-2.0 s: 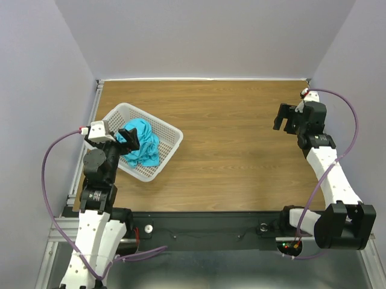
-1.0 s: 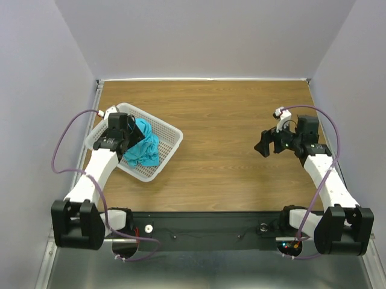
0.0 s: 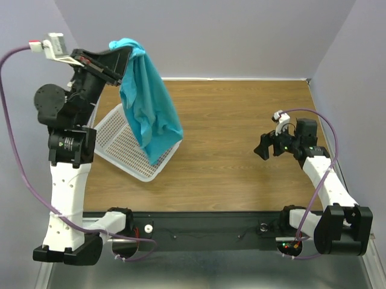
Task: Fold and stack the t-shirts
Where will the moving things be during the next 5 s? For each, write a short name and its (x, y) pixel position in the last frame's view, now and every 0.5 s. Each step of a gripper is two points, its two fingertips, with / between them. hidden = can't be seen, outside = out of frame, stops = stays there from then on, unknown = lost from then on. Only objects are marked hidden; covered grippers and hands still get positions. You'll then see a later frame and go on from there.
turquoise t-shirt: (148, 105) (191, 92) (219, 90) (216, 130) (215, 139) stops
white perforated plastic basket: (134, 141) (134, 141) (134, 141) (134, 141) (134, 141) (135, 141) (132, 137) (123, 123) (114, 107) (109, 101) (107, 98)
robot's left gripper: (130, 45)/(130, 45) (185, 7)/(185, 7) (215, 19)/(215, 19) (212, 92)/(224, 95) (167, 114)/(185, 111) (157, 120)/(170, 107) (158, 129)/(167, 122) (155, 124)/(157, 124) (139, 113)/(141, 114) (137, 104)/(139, 105) (131, 103)/(133, 104)
robot's right gripper: (254, 149)/(269, 141) (258, 146)/(273, 139) (261, 145)/(277, 138) (262, 144)/(279, 137) (261, 144)/(278, 137) (261, 144)/(278, 138) (261, 144)/(278, 138) (262, 144)/(278, 138) (261, 148)/(277, 142) stops

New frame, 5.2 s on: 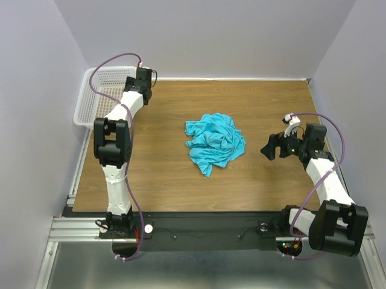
turquoise t-shirt: (215, 141) (215, 141) (215, 141) (215, 141) (215, 141) (215, 141) (216, 141) (219, 141) (223, 141) (226, 139) (224, 134)
robot's left gripper: (126, 98)/(138, 101) (116, 84)/(139, 84) (146, 111)/(164, 115) (171, 135)/(184, 138) (171, 137)/(184, 140) (171, 136)/(184, 139) (170, 137)/(184, 140) (174, 134)/(188, 137) (203, 126)/(215, 133) (220, 133)/(221, 134) (216, 114)/(216, 114)
robot's right gripper: (261, 149)/(276, 143) (260, 149)/(274, 142) (247, 144)/(257, 137) (230, 151)/(237, 148) (224, 151)/(229, 149) (227, 149)/(227, 149) (227, 140)/(227, 140) (232, 125)/(232, 125) (240, 124)/(240, 124) (240, 125)/(240, 125) (248, 114)/(248, 114)

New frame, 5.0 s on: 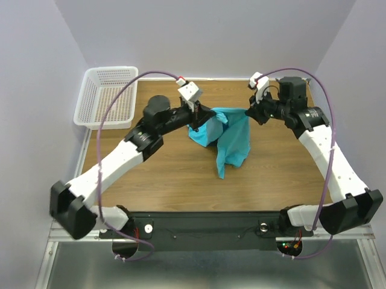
turquoise t-shirt: (224, 134) (222, 123) (211, 122) (210, 120) (209, 121) (209, 122) (208, 123) (210, 120) (217, 116) (210, 130) (194, 154)
robot's left gripper: (215, 112)/(215, 112) (196, 105)/(196, 105) (179, 102)/(179, 102) (180, 91)/(180, 91) (172, 108)/(172, 108) (173, 110)/(173, 110) (173, 109)/(173, 109) (170, 110)/(170, 110) (184, 132)/(184, 132) (208, 155)/(208, 155) (169, 176)/(178, 168)
robot's right gripper: (248, 112)/(248, 112) (226, 91)/(226, 91) (218, 97)/(218, 97) (219, 86)/(220, 86) (226, 124)/(233, 117) (216, 149)/(223, 143) (222, 144)/(222, 144) (245, 90)/(245, 90) (247, 57)/(247, 57) (196, 65)/(196, 65) (155, 120)/(163, 115)

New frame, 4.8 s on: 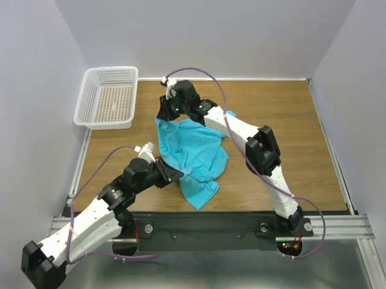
turquoise t-shirt: (195, 154) (193, 155) (193, 155) (193, 155) (196, 153) (210, 143) (210, 139) (209, 137) stops
robot's left gripper: (180, 174)/(183, 173) (164, 157)/(179, 150) (150, 144)/(165, 134) (155, 139)/(168, 132) (164, 138)/(164, 138) (162, 122)/(162, 122) (157, 104)/(163, 102) (153, 103)/(165, 100) (182, 153)/(193, 152) (186, 157)/(196, 157) (189, 157)/(189, 157)
robot's right gripper: (158, 115)/(160, 114) (204, 96)/(216, 90) (226, 112)/(236, 110) (223, 110)/(230, 110) (228, 111)/(228, 111) (264, 95)/(264, 95) (250, 81)/(254, 81) (245, 110)/(256, 107) (242, 140)/(251, 140) (241, 145)/(248, 145) (245, 147)/(245, 147)

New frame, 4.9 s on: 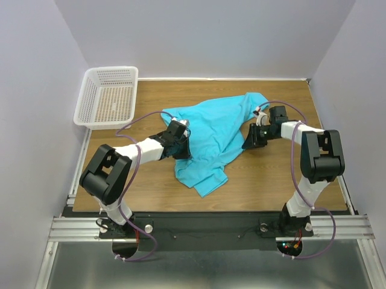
turquoise t-shirt: (209, 137) (221, 135) (227, 142) (228, 146) (228, 146) (227, 146) (223, 147) (222, 146) (222, 146) (221, 145) (215, 149)
robot's left gripper: (191, 157)/(191, 157) (172, 156)/(172, 156) (171, 163)/(172, 162) (162, 146)/(172, 143) (195, 165)/(205, 167) (206, 176)/(215, 180) (211, 163)/(221, 167) (198, 158)/(209, 161) (187, 158)/(197, 158) (191, 164)/(200, 163) (193, 163)/(202, 162)
robot's right gripper: (242, 147)/(244, 147) (273, 136)/(273, 136) (274, 154)/(276, 153) (280, 142)/(292, 140) (274, 125)/(285, 128) (272, 114)/(272, 114) (230, 109)/(230, 109) (240, 117)/(249, 114) (259, 136)/(269, 134) (265, 138)/(265, 138) (209, 166)/(213, 157)

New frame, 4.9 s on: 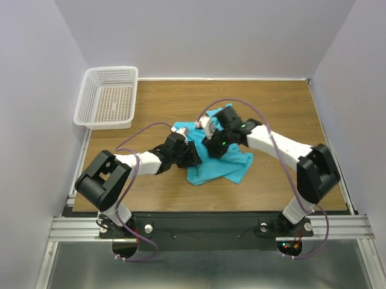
robot's right gripper: (211, 155)/(215, 149) (225, 147)/(232, 139) (215, 153)/(220, 146) (218, 157)/(218, 157) (263, 142)/(263, 142) (251, 151)/(251, 151) (220, 179)/(222, 164) (235, 159)/(241, 155) (229, 166)/(236, 163) (225, 155)/(225, 155) (241, 123)/(241, 123)

